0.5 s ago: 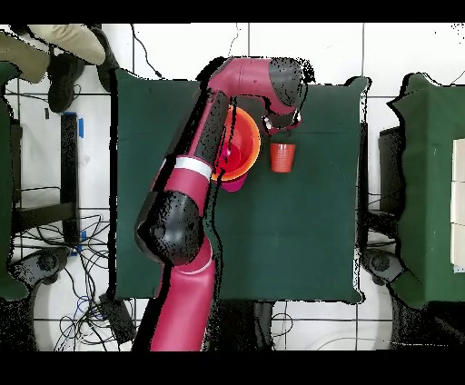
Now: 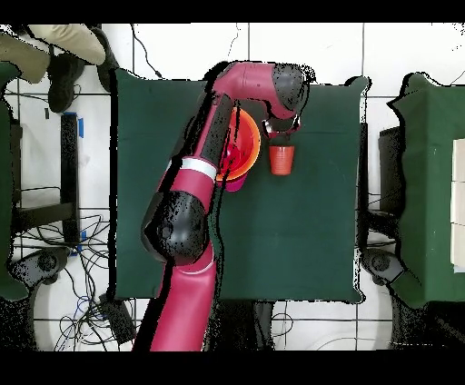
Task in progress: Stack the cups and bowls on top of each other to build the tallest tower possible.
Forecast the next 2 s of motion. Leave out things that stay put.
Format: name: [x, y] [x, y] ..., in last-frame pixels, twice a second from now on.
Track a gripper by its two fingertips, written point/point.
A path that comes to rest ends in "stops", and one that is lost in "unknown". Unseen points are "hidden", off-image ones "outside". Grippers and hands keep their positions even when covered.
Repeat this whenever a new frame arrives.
orange plastic cup: [282, 160] [275, 166] stops
robot gripper: [281, 150]/[281, 148] [276, 158]/[276, 154] stops

